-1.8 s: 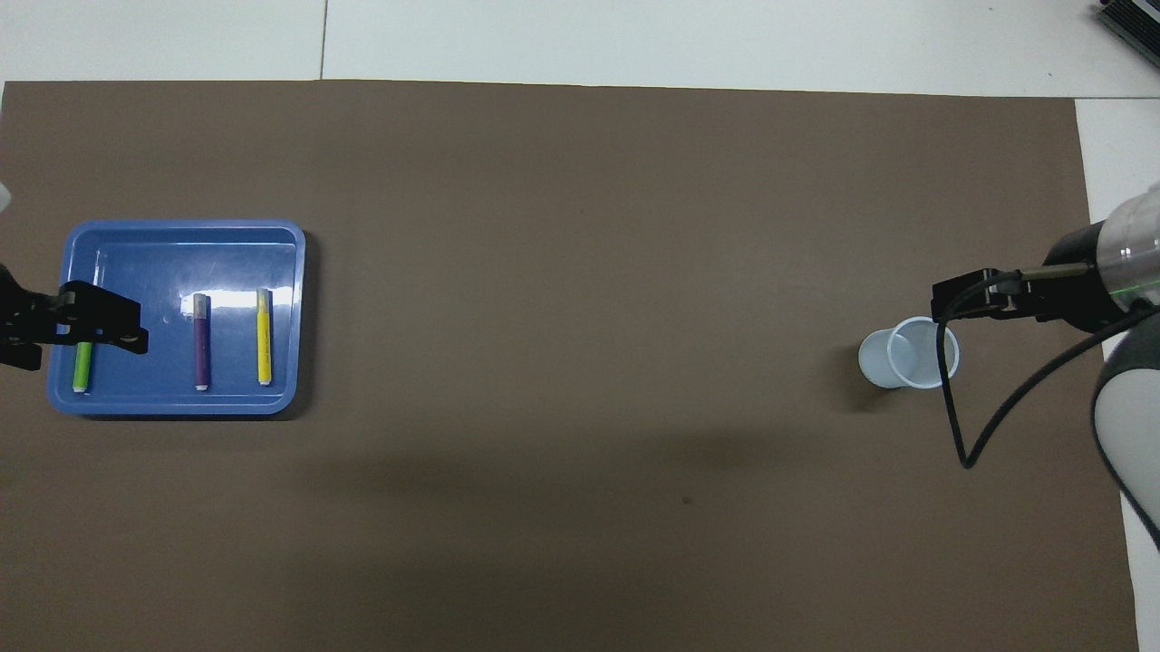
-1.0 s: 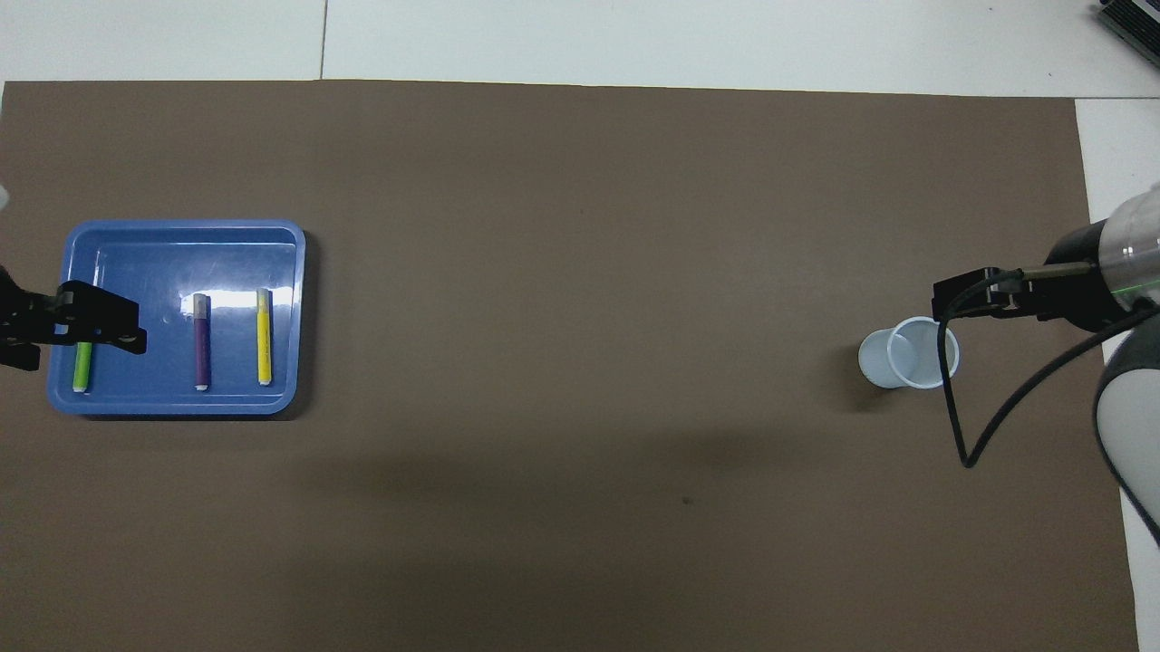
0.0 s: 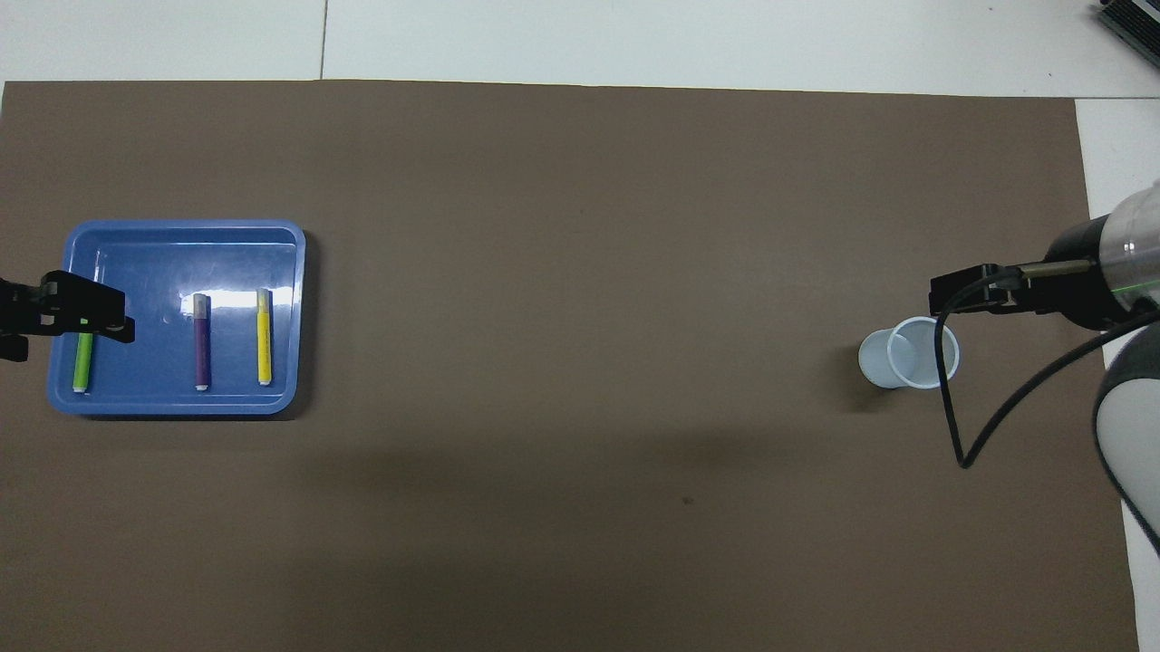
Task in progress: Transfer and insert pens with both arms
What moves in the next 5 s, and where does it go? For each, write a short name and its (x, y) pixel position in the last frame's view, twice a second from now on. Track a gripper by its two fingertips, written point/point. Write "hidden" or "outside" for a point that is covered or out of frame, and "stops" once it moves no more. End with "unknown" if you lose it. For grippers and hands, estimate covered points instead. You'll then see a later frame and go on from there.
robot's left gripper: (122, 330)/(21, 349) (167, 341)/(79, 360) (210, 333)/(132, 350) (245, 319)/(176, 334) (285, 322)/(221, 334) (292, 321)/(230, 333) (277, 316)/(214, 330) (280, 315)/(246, 322) (266, 318)/(260, 319) (276, 316)/(252, 321) (285, 310)/(225, 325)
robot's right gripper: (1040, 301)/(940, 303) (1049, 299)/(947, 301) (1060, 305)/(956, 308) (988, 288)/(898, 282) (867, 292)/(794, 257) (781, 288)/(717, 242) (753, 295)/(690, 249) (748, 298)/(684, 252) stops

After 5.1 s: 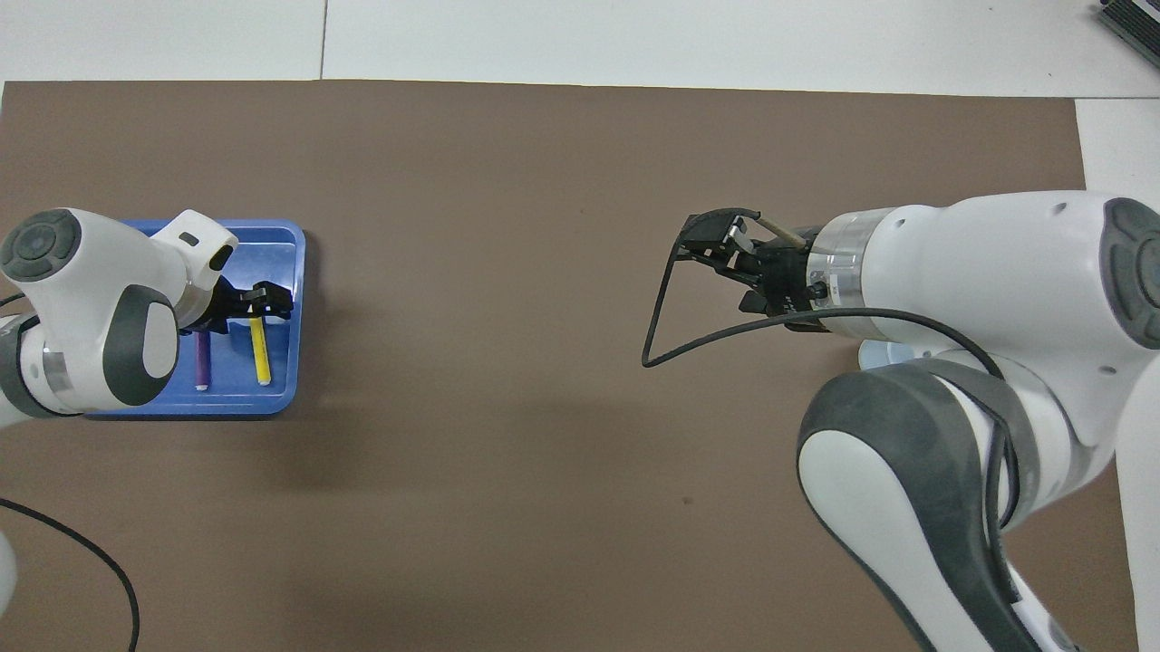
yellow pen: (259, 339) (258, 339) (264, 338) (248, 319) (256, 283) (278, 250) (336, 259) (360, 273) stops
robot's left gripper: (284, 309)/(226, 323) (277, 310)/(240, 319) (265, 316)/(255, 318) (253, 307)/(242, 310) (251, 259)/(241, 267) (259, 231)/(254, 244) (315, 238)/(313, 254) (339, 264)/(338, 280) stops
robot's right gripper: (743, 299)/(680, 251) (744, 298)/(681, 250) (741, 298)/(678, 249) (722, 284)/(666, 228) (659, 275)/(613, 209) (595, 289)/(552, 220) (536, 299)/(481, 243) (474, 313)/(413, 266) (440, 299)/(383, 258) (425, 286)/(382, 255) (402, 298)/(363, 273)

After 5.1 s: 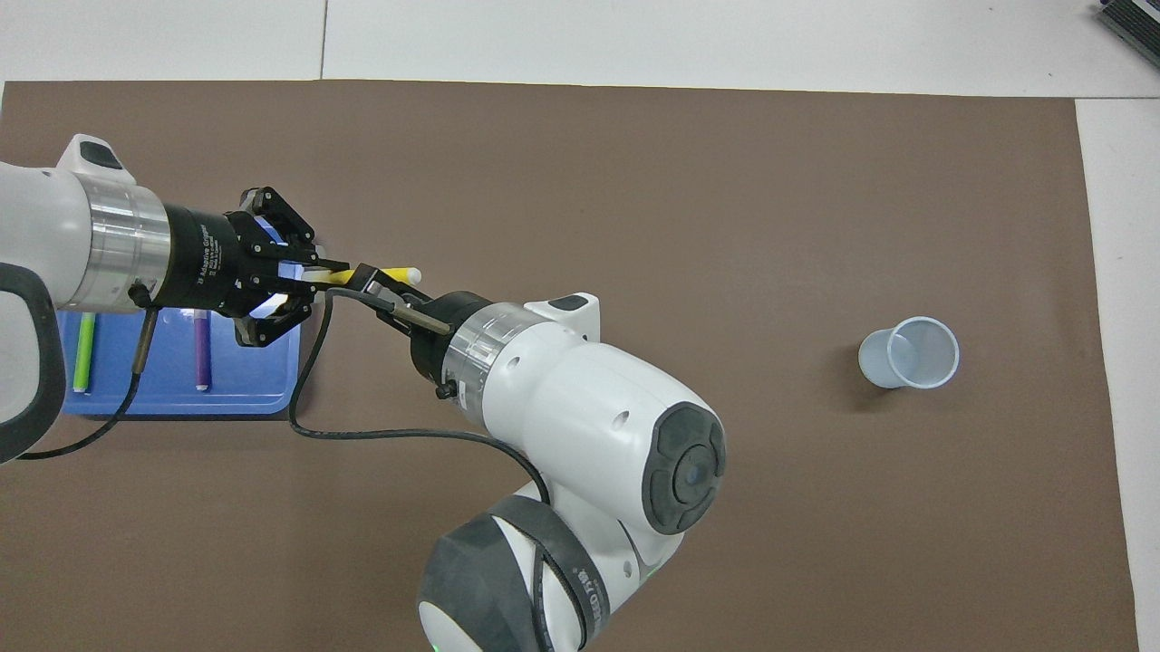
yellow pen: (362, 275) (362, 275) (362, 274) (363, 273) (366, 270) (368, 268) (368, 268) (372, 266) (389, 258) (444, 278) (588, 283)
robot's left gripper: (340, 267)/(339, 283) (340, 267)/(340, 283) (341, 267)/(341, 283) (343, 267)/(343, 283) (346, 263)/(346, 279) (346, 262)/(347, 278) (347, 261)/(347, 277) (347, 261)/(347, 277) (338, 256)/(339, 314) (327, 244)/(323, 337) (295, 288)/(265, 365)
robot's right gripper: (395, 304)/(357, 281) (403, 297)/(365, 272) (395, 290)/(372, 275) (388, 284)/(374, 275) (391, 280)/(377, 271) (391, 279)/(377, 270) (392, 278)/(378, 269) (392, 278)/(378, 268) (416, 261)/(403, 251) (451, 279)/(437, 272) (609, 276)/(594, 274)

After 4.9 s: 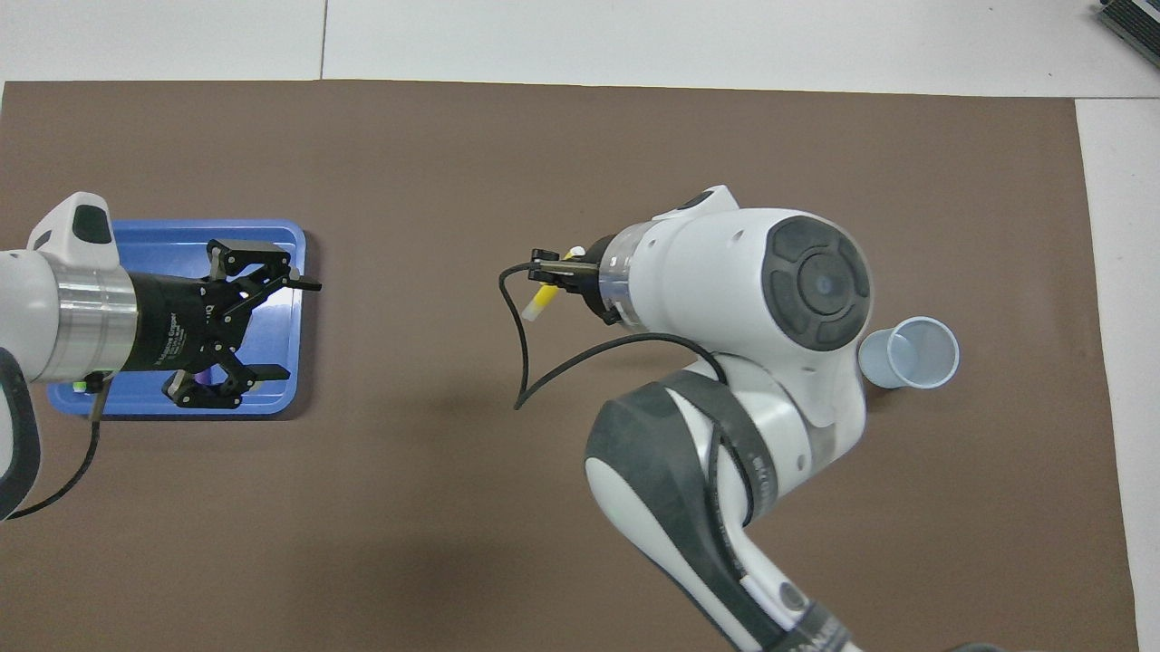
yellow pen: (553, 284) (774, 275) (905, 282) (926, 314) (932, 328) (929, 335) (903, 353) stops
robot's left gripper: (307, 285)/(279, 365) (256, 322)/(199, 369) (227, 336)/(161, 356) (210, 327)/(147, 343) (220, 318)/(160, 331) (218, 315)/(163, 326) (216, 317)/(179, 324) (216, 318)/(179, 324) (218, 323)/(181, 329) (212, 331)/(192, 335) (208, 335)/(198, 336)
robot's right gripper: (578, 278)/(563, 275) (793, 264)/(776, 268) (921, 266)/(905, 273) (949, 301)/(934, 309) (953, 316)/(939, 323) (957, 321)/(939, 328) (984, 306)/(913, 335) (948, 278)/(874, 301) (900, 265)/(826, 290) (742, 287)/(673, 263) (558, 316)/(504, 267)

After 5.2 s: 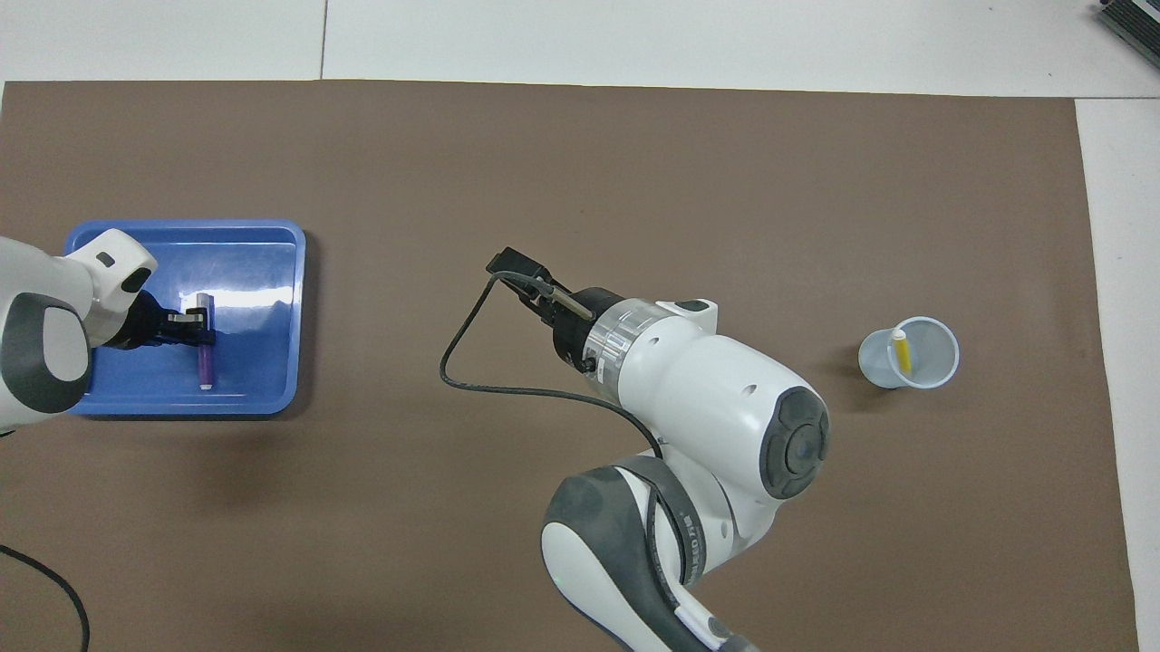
purple pen: (205, 342) (203, 326) (206, 304) (245, 279) (294, 270) (355, 293) (371, 301) stops
robot's left gripper: (208, 335)/(198, 336) (195, 312)/(184, 315) (206, 285)/(196, 293) (250, 265)/(245, 278) (285, 255)/(284, 271) (356, 287)/(355, 303) (371, 294)/(370, 310) stops
robot's right gripper: (547, 312)/(496, 265) (538, 295)/(490, 242) (537, 294)/(490, 240) (515, 278)/(466, 221) (513, 276)/(464, 219) (498, 267)/(448, 206) (451, 309)/(397, 251) (429, 322)/(378, 273) (416, 310)/(385, 281) (419, 306)/(389, 277) (406, 293)/(395, 283)

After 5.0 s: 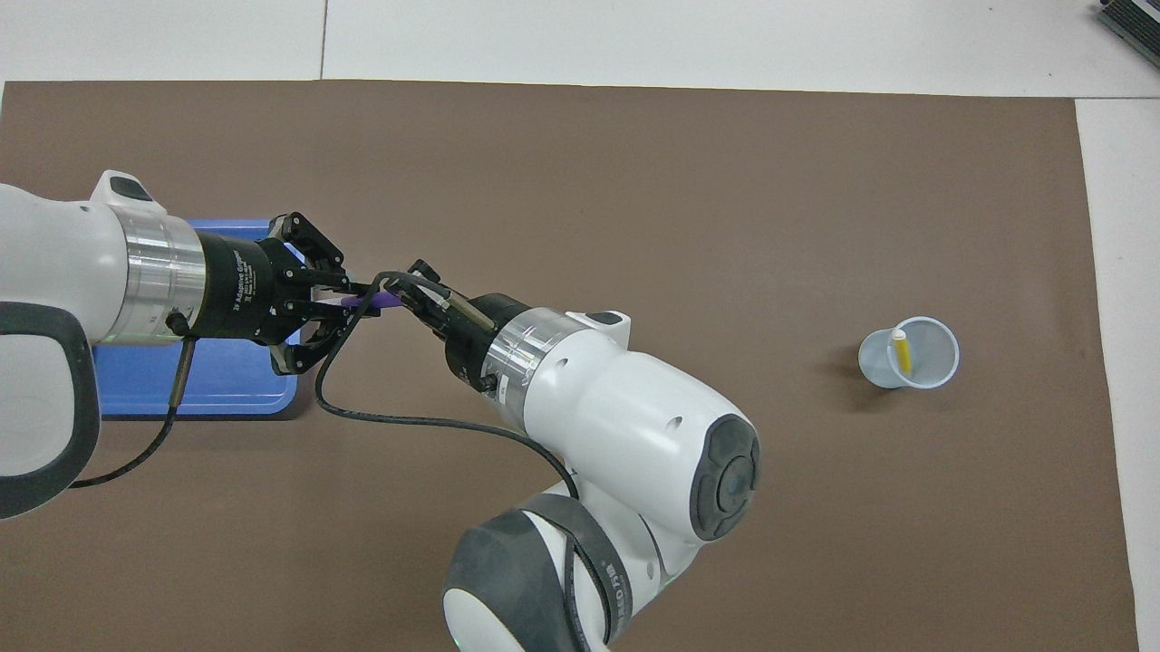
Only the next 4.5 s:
purple pen: (370, 301) (368, 297) (446, 288) (640, 303) (852, 328) (948, 341) (939, 335) (918, 329) (910, 341) (910, 348)
robot's left gripper: (370, 291)/(371, 307) (368, 284)/(369, 308) (349, 247)/(353, 342) (270, 320)/(234, 394) (182, 375)/(118, 414) (158, 380)/(89, 393) (154, 366)/(87, 372) (148, 346)/(84, 347) stops
robot's right gripper: (406, 293)/(395, 283) (407, 290)/(397, 279) (454, 274)/(443, 264) (633, 294)/(621, 291) (872, 315)/(858, 319) (971, 310)/(958, 317) (952, 308)/(939, 314) (924, 298)/(911, 304) (943, 296)/(891, 320) (953, 290)/(886, 321)

